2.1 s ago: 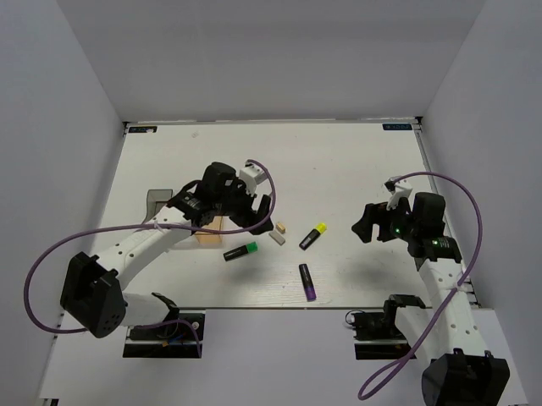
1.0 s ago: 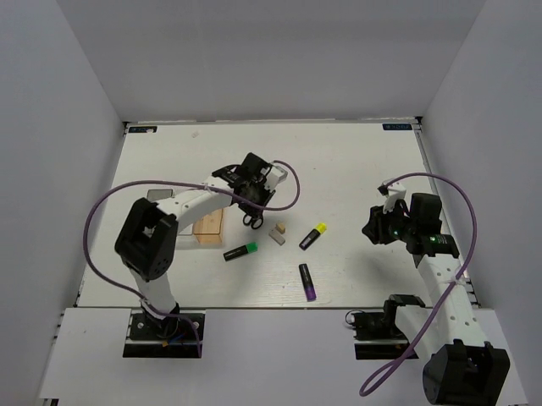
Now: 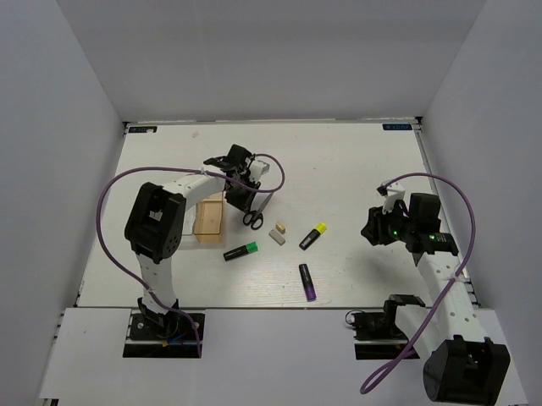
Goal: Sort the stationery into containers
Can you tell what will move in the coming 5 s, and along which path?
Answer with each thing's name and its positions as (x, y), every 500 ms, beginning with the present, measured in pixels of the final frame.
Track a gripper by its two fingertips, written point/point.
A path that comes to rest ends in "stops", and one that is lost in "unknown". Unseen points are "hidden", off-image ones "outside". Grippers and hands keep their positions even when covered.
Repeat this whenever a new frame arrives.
black-handled scissors: (257, 211) (257, 211) (257, 210) (241, 192) (165, 202) (153, 207) (155, 212) stops
robot's left gripper: (244, 210)/(249, 212) (246, 215)/(250, 218) (249, 215)/(249, 215) (239, 195)/(239, 195) (154, 201)/(154, 201) (140, 210)/(140, 210) (147, 206)/(147, 206) (147, 209)/(147, 209) (147, 208)/(149, 209) (222, 199)/(239, 209) (244, 247)/(253, 262)
robot's right gripper: (362, 231)/(373, 227) (362, 231)/(373, 227) (362, 231)/(373, 227) (362, 230)/(373, 226) (362, 231)/(373, 227) (362, 231)/(373, 226) (362, 231)/(373, 226) (362, 231)/(374, 226) (362, 231)/(374, 226) (354, 239)/(371, 229) (357, 239)/(360, 237)

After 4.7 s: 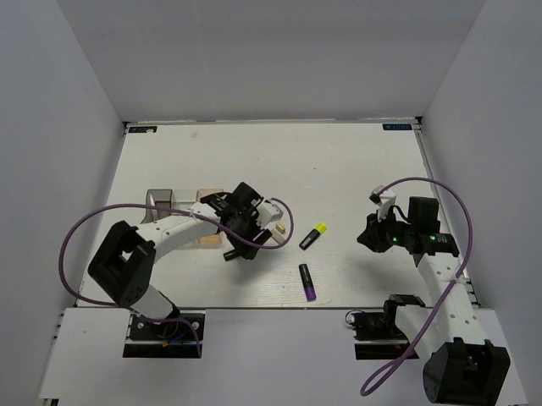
green-capped highlighter: (240, 251) (240, 252) (242, 251) hidden (180, 212) (184, 214) stops
purple-capped highlighter: (307, 282) (307, 282) (307, 282) (307, 282) (307, 282) (307, 282) (307, 282) (307, 282) (307, 282) (307, 282) (286, 282)
robot's left gripper: (243, 243)/(253, 257) (242, 247)/(251, 263) (247, 248)/(251, 254) (229, 209)/(236, 213) (178, 202)/(185, 203) (185, 198)/(185, 198) (270, 236)/(283, 242) (294, 256)/(311, 257) (300, 269)/(316, 270) (300, 274)/(312, 275) (287, 279)/(295, 279)
robot's right gripper: (358, 238)/(360, 237) (357, 240)/(360, 238) (355, 242)/(361, 238) (355, 242)/(360, 238) (351, 245)/(364, 236) (357, 241)/(357, 241) (351, 238)/(363, 232) (360, 225)/(375, 223) (362, 224)/(377, 223) (364, 223)/(379, 222) (368, 221)/(384, 220)

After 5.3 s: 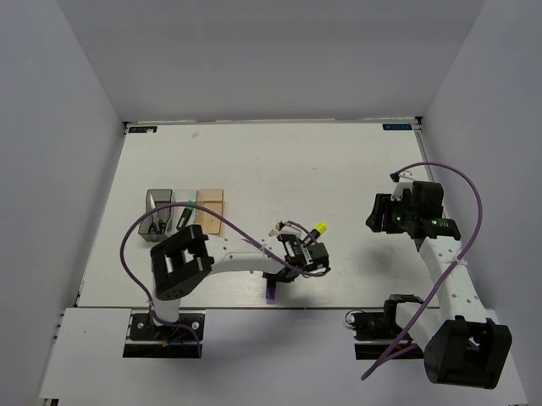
purple-capped highlighter: (272, 282) (208, 228) (183, 212) hidden hidden (191, 217) hidden hidden hidden (191, 217) (191, 217)
yellow-capped highlighter: (313, 236) (313, 236) (313, 236) (313, 236) (313, 236) (312, 236) (313, 236) (314, 236) (302, 229) (248, 194) (196, 201)
robot's left gripper: (268, 272)/(276, 273) (201, 220)/(209, 219) (175, 206)/(182, 205) (172, 195)/(186, 194) (219, 231)/(237, 236) (208, 243)/(228, 251) (204, 245)/(224, 254) (201, 242)/(221, 251) (197, 240)/(218, 249) (190, 235)/(211, 243) (172, 230)/(195, 234)
robot's right gripper: (368, 221)/(383, 221) (367, 223)/(367, 223) (355, 230)/(368, 225) (347, 235)/(357, 232) (321, 226)/(333, 226) (306, 233)/(321, 235) (305, 233)/(321, 233) (312, 232)/(319, 231) (305, 233)/(312, 232) (238, 191)/(244, 188) (191, 200)/(194, 195)

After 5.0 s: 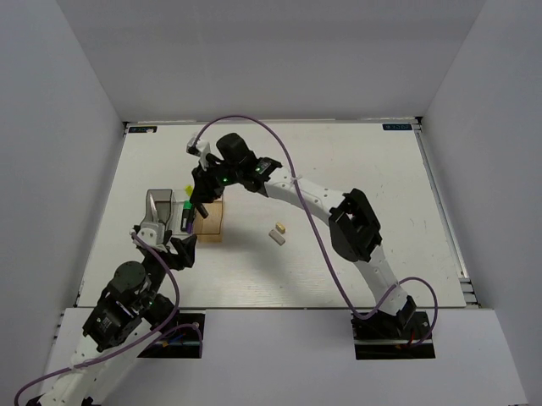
yellow-capped highlighter: (196, 201) (183, 199) (184, 212) (186, 215) (186, 215) hidden (186, 215) stops
small tan eraser: (280, 228) (280, 228) (280, 228) (280, 228) (280, 228) (280, 228) (280, 228) (279, 226) (265, 216) (224, 210) (210, 214)
robot's left gripper: (172, 230)/(195, 234) (171, 230)/(193, 233) (171, 230)/(193, 233) (186, 232)/(186, 232) (223, 232)/(241, 236) (215, 242)/(231, 244) (205, 257)/(220, 260) (204, 258)/(219, 260) (202, 258)/(216, 260) (197, 253)/(210, 254) (195, 257)/(208, 258)
robot's right gripper: (191, 199)/(194, 195) (176, 196)/(180, 192) (173, 200)/(182, 192) (200, 172)/(200, 172) (283, 218)/(287, 212) (285, 238)/(292, 230) (274, 230)/(280, 222) (279, 226)/(279, 226) (255, 205)/(255, 205) (216, 204)/(216, 204) (204, 217)/(205, 209)

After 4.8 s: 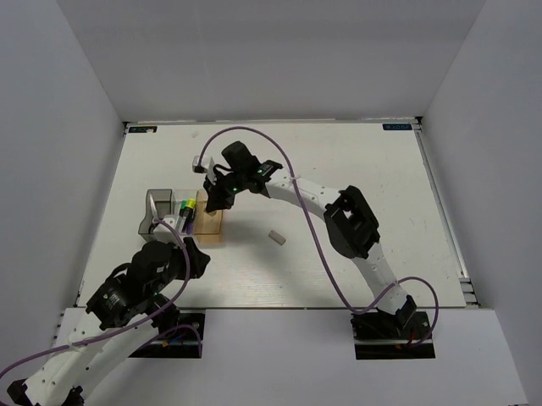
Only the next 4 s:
grey eraser: (277, 237) (277, 237) (277, 237) (277, 237) (276, 236) (270, 229) (215, 203) (206, 212) (202, 223)
robot's left gripper: (196, 256)/(209, 256) (207, 257)/(207, 257) (240, 240)/(249, 238) (270, 236)/(281, 230) (273, 241)/(283, 235) (273, 237)/(277, 235) (210, 200)/(215, 198) (199, 213)/(210, 211) (208, 210)/(219, 209)
robot's right gripper: (206, 209)/(206, 209) (208, 204)/(208, 204) (314, 205)/(327, 194) (356, 219)/(357, 219) (362, 220)/(363, 220) (357, 220)/(367, 218) (356, 222)/(356, 222) (353, 224)/(359, 222) (345, 226)/(368, 219)

